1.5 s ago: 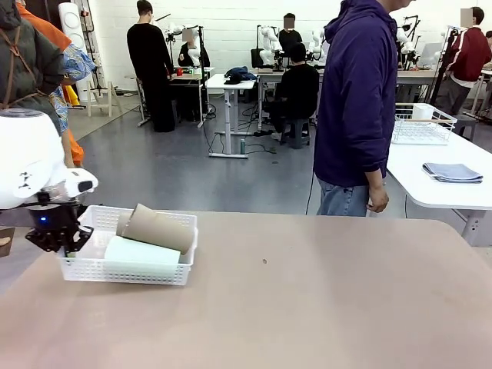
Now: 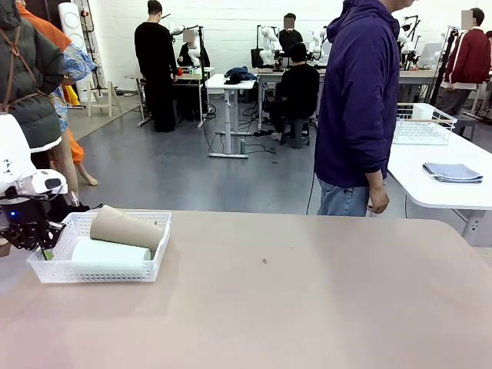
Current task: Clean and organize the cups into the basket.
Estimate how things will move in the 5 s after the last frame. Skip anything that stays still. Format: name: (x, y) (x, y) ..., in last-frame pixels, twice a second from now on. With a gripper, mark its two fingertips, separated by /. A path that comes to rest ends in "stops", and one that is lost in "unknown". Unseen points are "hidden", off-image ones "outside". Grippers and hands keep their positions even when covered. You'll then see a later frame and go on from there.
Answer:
robot's left gripper: (56, 257)/(33, 257) (60, 253)/(29, 253) (60, 248)/(23, 248) (72, 227)/(32, 226) (88, 219)/(44, 214) (89, 225)/(43, 219) (90, 224)/(45, 219) (52, 198)/(23, 218) outside outside outside

